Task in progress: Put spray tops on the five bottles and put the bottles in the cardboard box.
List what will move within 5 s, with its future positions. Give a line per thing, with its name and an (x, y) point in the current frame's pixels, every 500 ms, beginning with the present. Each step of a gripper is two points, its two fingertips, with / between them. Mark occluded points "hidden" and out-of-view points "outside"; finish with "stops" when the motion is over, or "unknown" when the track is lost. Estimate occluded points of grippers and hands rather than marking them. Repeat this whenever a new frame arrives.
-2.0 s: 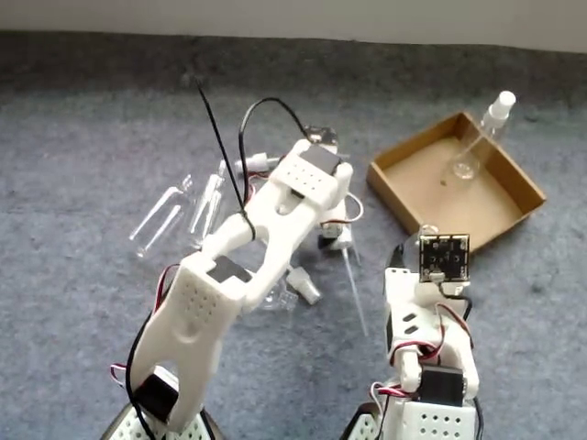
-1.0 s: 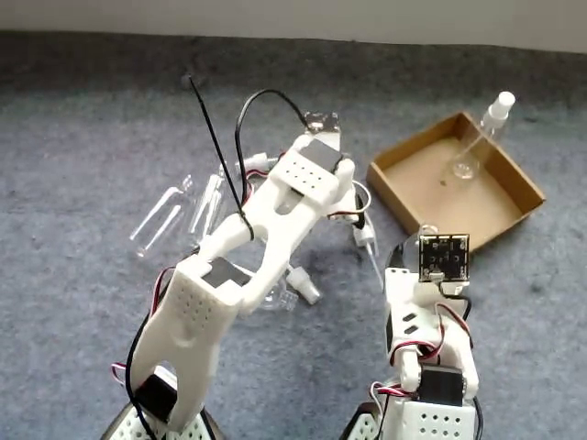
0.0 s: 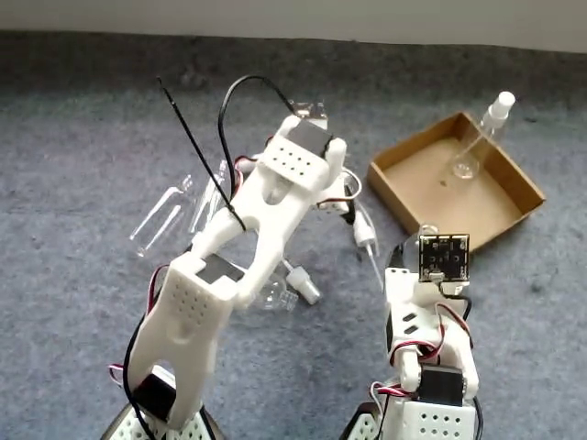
white spray top with tube: (369, 251) (369, 252) (365, 255) (346, 260) (335, 261) (321, 259) (322, 258) (322, 258) (319, 258) (312, 247) (305, 188)
clear plastic bottle: (419, 255) (419, 255) (419, 255) (419, 255) (419, 255) (419, 255) (419, 255) (419, 255) (419, 255) (415, 254) (392, 252)
left gripper: (318, 215)/(351, 224) (334, 223)/(368, 232) (327, 225)/(362, 233) (318, 221)/(350, 232) (322, 237)/(356, 253) (314, 240)/(329, 252) (309, 237)/(342, 251) (308, 235)/(356, 247) (307, 235)/(343, 246) (306, 224)/(322, 234) (306, 166)/(321, 175)
right gripper: (401, 244)/(440, 241) (401, 244)/(440, 241) (401, 244)/(440, 241) (401, 244)/(440, 241) (401, 244)/(440, 241) (401, 244)/(440, 241) (401, 244)/(440, 241) (401, 244)/(440, 241) (401, 244)/(440, 241) (396, 244)/(436, 240) (370, 244)/(412, 236)

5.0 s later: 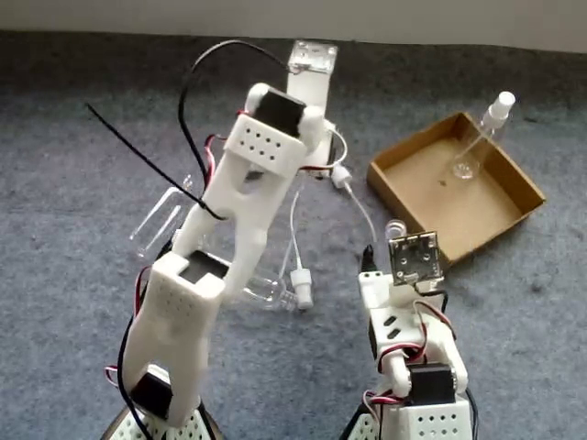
white spray top with tube: (305, 188) (266, 173) (258, 129) (283, 123) (307, 161) (303, 196) (304, 209) (313, 221) (317, 225) stops
clear plastic bottle: (392, 252) (361, 227) (330, 234) (311, 243) (313, 248) (313, 249) (312, 254) (315, 255) (318, 254) stops
left gripper: (306, 166)/(321, 175) (265, 141)/(289, 148) (248, 99)/(285, 106) (269, 92)/(313, 103) (289, 137)/(334, 150) (287, 182)/(326, 194) (291, 197)/(324, 209) (303, 208)/(333, 223) (307, 213)/(338, 227) (309, 215)/(342, 229) (311, 216)/(345, 235)
right gripper: (370, 244)/(412, 236) (335, 209)/(382, 193) (302, 221)/(345, 199) (283, 234)/(322, 208) (283, 240)/(322, 213) (283, 241)/(323, 214) (284, 249)/(324, 225) (289, 250)/(330, 227) (294, 249)/(334, 226) (298, 248)/(337, 224) (300, 247)/(338, 222)

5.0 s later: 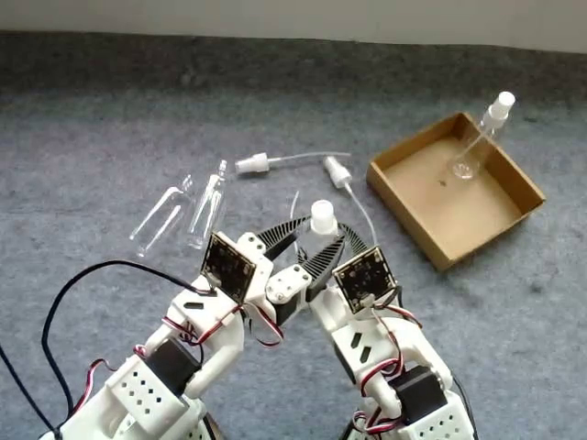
white spray top with tube: (321, 226) (321, 226) (321, 225) (321, 225) (322, 225) (322, 226) (325, 235) (331, 232) (355, 223) (393, 207) (434, 186)
clear plastic bottle: (322, 251) (322, 251) (323, 251) (323, 251) (323, 251) (324, 251) (328, 251) (330, 251) (350, 248) (385, 234) (422, 213)
left gripper: (311, 216)/(345, 235) (310, 214)/(348, 234) (309, 213)/(350, 233) (309, 210)/(348, 229) (310, 207)/(341, 224) (311, 208)/(337, 221) (312, 219)/(338, 231) (311, 223)/(346, 258) (306, 224)/(347, 266) (269, 222)/(301, 247) (210, 216)/(228, 222)
right gripper: (300, 247)/(338, 222) (300, 247)/(338, 222) (301, 247)/(338, 222) (301, 247)/(339, 222) (301, 247)/(339, 222) (301, 246)/(340, 222) (304, 245)/(343, 222) (306, 244)/(347, 221) (326, 236)/(369, 217) (361, 216)/(409, 204) (399, 192)/(452, 184)

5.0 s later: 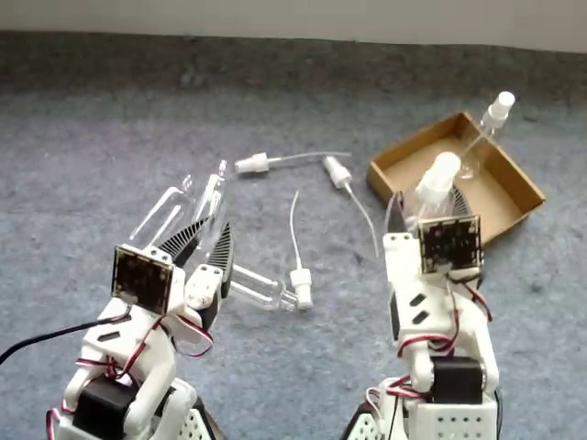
white spray top with tube: (434, 186) (438, 166) (442, 146) (444, 129) (441, 122) (440, 120) (448, 119) (449, 121) (450, 123) stops
clear plastic bottle: (422, 213) (426, 192) (429, 171) (431, 152) (428, 145) (427, 145) (431, 149) (430, 151) (430, 155) stops
left gripper: (210, 216)/(228, 222) (204, 227)/(224, 233) (199, 238)/(220, 243) (195, 247)/(217, 252) (196, 247)/(218, 253) (197, 247)/(219, 251) stops
right gripper: (399, 192)/(452, 184) (406, 171)/(455, 167) (413, 151)/(457, 150) (417, 134)/(458, 135) (413, 130)/(452, 131) (412, 132)/(453, 133) (410, 140)/(461, 139) (408, 146)/(459, 145) (409, 149)/(463, 147) (412, 150)/(473, 148) (411, 152)/(478, 149)

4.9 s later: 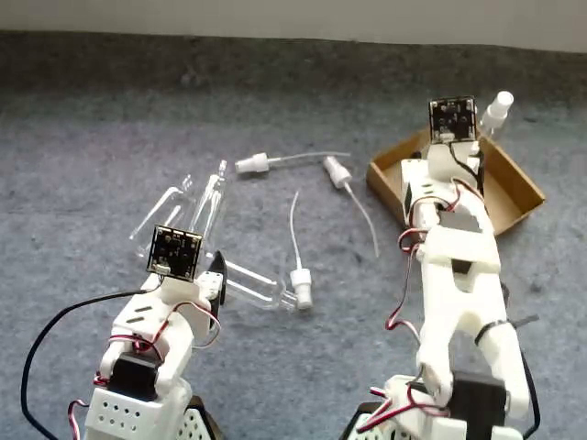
clear plastic bottle: (247, 283) (247, 283) (247, 283) (247, 283) (247, 283) (250, 284) (242, 262) (284, 234) (319, 250) (331, 257) (337, 256)
left gripper: (197, 247)/(219, 251) (175, 243)/(197, 246) (106, 241)/(129, 236) (103, 237)/(126, 232) stops
right gripper: (415, 152)/(481, 151) (394, 151)/(468, 140) (296, 214)/(367, 188) (238, 286)/(278, 241) (241, 302)/(271, 236) (248, 302)/(270, 258) (245, 283)/(262, 252) (287, 255)/(305, 223) (322, 269)/(333, 235) (334, 276)/(343, 242) (339, 275)/(350, 241)

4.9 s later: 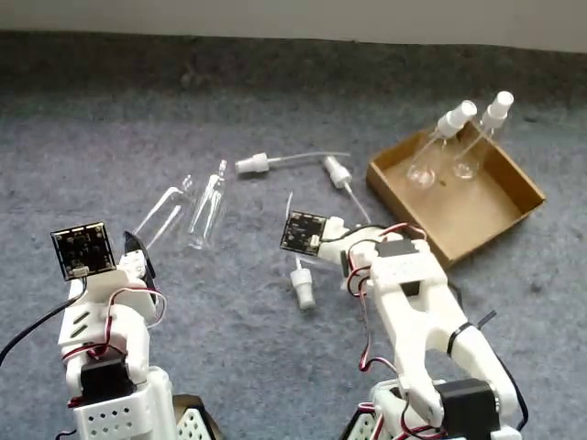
white spray top with tube: (348, 188) (348, 188) (346, 188) (344, 188) (344, 188) hidden (354, 180) (353, 180) (353, 176) hidden (355, 179)
clear plastic bottle: (337, 259) (339, 240) (341, 233) (342, 234) (342, 231) (342, 224) (337, 224) (335, 225) (329, 218) (324, 215) (337, 243)
left gripper: (103, 237)/(126, 232) (107, 237)/(130, 232) (108, 236)/(131, 232) (108, 236)/(131, 232) (109, 236)/(132, 232) (109, 236)/(132, 232) (109, 236)/(132, 232) (109, 236)/(132, 232) (111, 237)/(133, 233) (116, 237)/(140, 233) (118, 236)/(142, 233)
right gripper: (339, 279)/(349, 245) (340, 259)/(354, 226) (334, 237)/(365, 213) (325, 217)/(376, 210) (320, 211)/(372, 226) (320, 214)/(360, 236) (317, 219)/(352, 241) (317, 221)/(352, 239) (312, 217)/(351, 224) (308, 226)/(347, 213) (334, 272)/(368, 250)

